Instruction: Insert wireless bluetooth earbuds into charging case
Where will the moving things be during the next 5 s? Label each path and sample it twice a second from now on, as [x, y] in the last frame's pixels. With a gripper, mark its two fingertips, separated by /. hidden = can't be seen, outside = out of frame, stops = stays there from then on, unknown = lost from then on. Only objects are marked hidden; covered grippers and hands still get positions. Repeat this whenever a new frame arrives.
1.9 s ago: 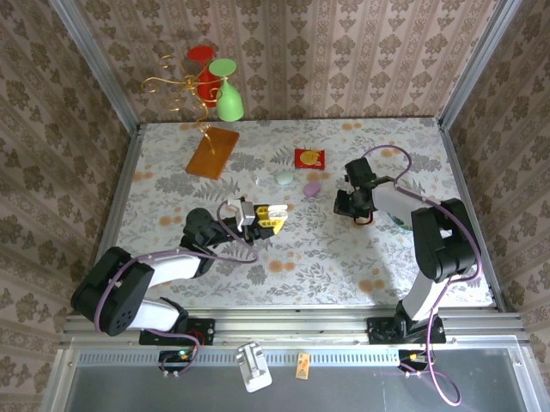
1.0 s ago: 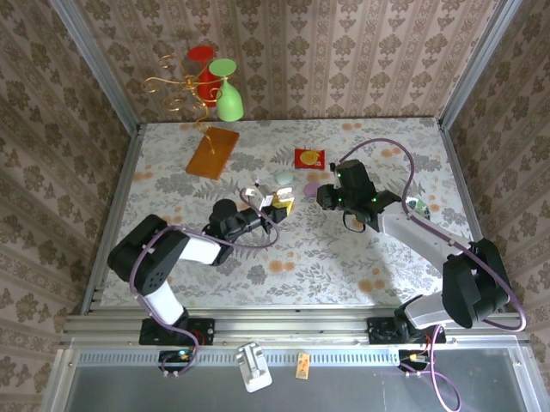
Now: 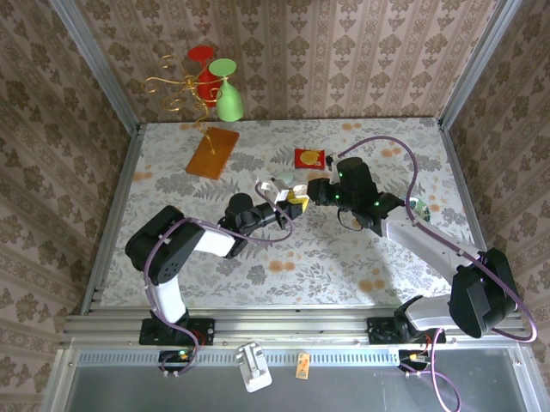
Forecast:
white round charging case: [301, 191] [302, 192] [304, 192] [304, 190] [304, 188] [303, 186] [303, 184] [291, 183] [262, 183] [246, 187] [242, 191]
white wireless earbud: hidden hidden hidden hidden hidden hidden hidden hidden [267, 183] [251, 186] [247, 190]
left gripper: [308, 197]/[302, 189] [310, 199]/[303, 189] [311, 199]/[305, 189] [312, 198]/[305, 187] [312, 196]/[304, 186] [312, 195]/[304, 185] [310, 193]/[302, 183] [299, 191]/[290, 180] [272, 189]/[263, 179] [256, 193]/[247, 183] [252, 196]/[243, 186]
right gripper: [309, 194]/[310, 191] [308, 193]/[309, 190] [308, 191]/[308, 188] [308, 191]/[308, 188] [308, 190]/[308, 187] [308, 190]/[308, 186] [307, 190]/[308, 185] [306, 190]/[307, 185] [300, 193]/[301, 189] [275, 188]/[275, 181] [256, 185]/[256, 177]

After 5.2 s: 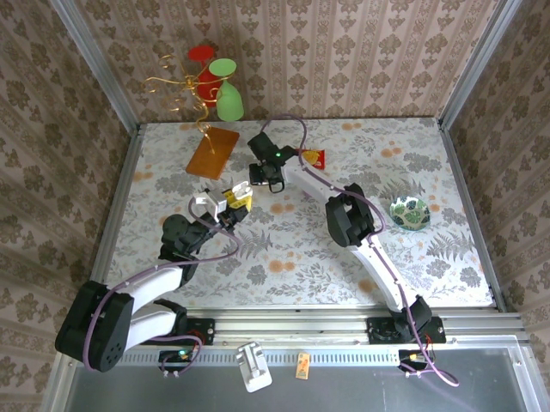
white round charging case: [242, 191] [244, 191] [246, 192] [249, 194] [252, 197] [253, 200] [254, 203] [256, 205] [258, 207] [260, 206] [263, 205]
white wireless earbud: hidden hidden hidden hidden [318, 244] [317, 242] [318, 242] [319, 243] [320, 243] [316, 233] [313, 223]
white wireless earbud: [247, 190] [248, 190] [250, 191] [253, 193] [256, 197] [257, 200] [258, 203] [260, 206] [262, 208] [264, 207] [268, 206]
left gripper: [252, 196]/[243, 186] [253, 196]/[245, 187] [254, 197]/[247, 188] [257, 199]/[250, 190] [261, 202]/[253, 193] [261, 206]/[255, 196] [261, 209]/[256, 200] [263, 211]/[258, 201] [264, 213]/[259, 203] [267, 213]/[262, 202] [271, 212]/[266, 201]
right gripper: [255, 183]/[255, 179] [267, 195]/[267, 191] [280, 207]/[279, 204] [300, 228]/[298, 224] [316, 242]/[312, 238] [320, 234]/[307, 235] [329, 235]/[310, 240] [326, 237]/[313, 240] [323, 239]/[316, 241] [318, 230]/[313, 231] [309, 219]/[306, 219]

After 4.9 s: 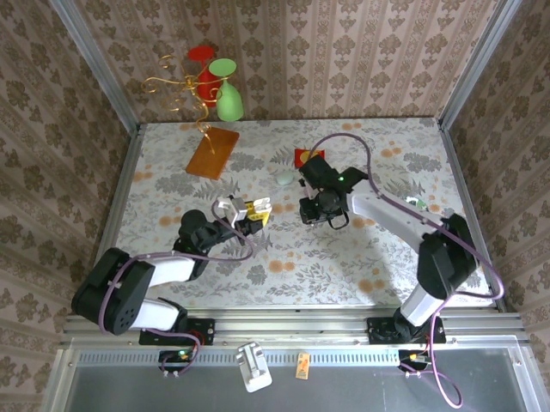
right gripper: [314, 221]/[310, 221] [290, 211]/[288, 209] [271, 205]/[270, 201] [264, 205]/[263, 201] [264, 203]/[263, 200] [263, 201]/[262, 198] [261, 201]/[260, 198] [261, 200]/[260, 197] [258, 200]/[257, 196] [255, 201]/[254, 197] [253, 204]/[252, 201]

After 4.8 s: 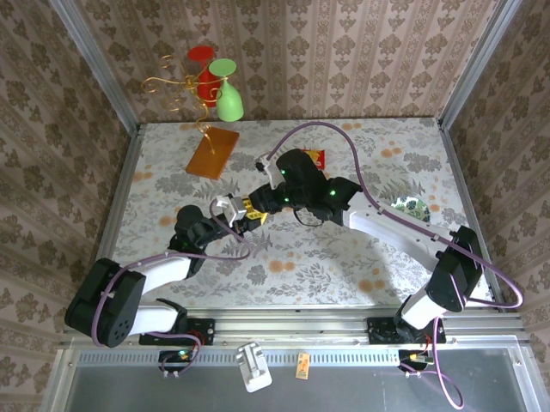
right gripper: [253, 204]/[253, 201] [253, 204]/[252, 201] [258, 207]/[257, 203] [257, 209]/[256, 205] [260, 210]/[260, 207] [263, 211]/[262, 208] [259, 208]/[258, 204] [259, 208]/[258, 205] [260, 208]/[259, 205] [258, 207]/[257, 204] [253, 207]/[253, 203]

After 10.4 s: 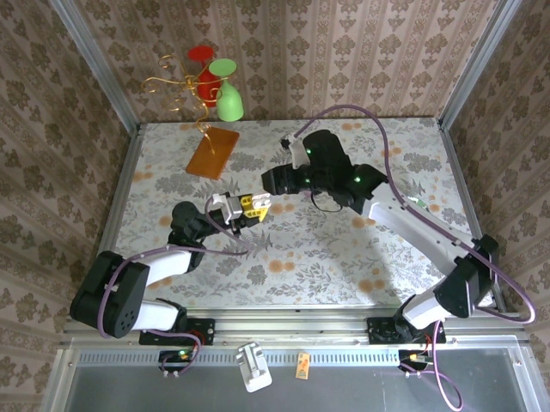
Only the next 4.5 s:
white round charging case: [261, 201] [261, 202] [261, 203] [262, 204] [269, 206] [286, 210] [303, 213] stops
left gripper: [268, 208]/[264, 196] [268, 208]/[264, 197] [269, 209]/[264, 198] [270, 211]/[265, 200] [271, 217]/[264, 202] [271, 229]/[259, 204] [271, 241]/[254, 207] [248, 226]/[223, 203] [226, 211]/[191, 199] [204, 197]/[160, 196]
right gripper: [264, 185]/[263, 181] [268, 193]/[267, 190] [272, 202]/[271, 198] [272, 208]/[270, 204] [274, 211]/[273, 207] [288, 213]/[287, 206] [302, 215]/[302, 205] [323, 211]/[323, 198] [344, 206]/[344, 190] [365, 202]/[365, 183]

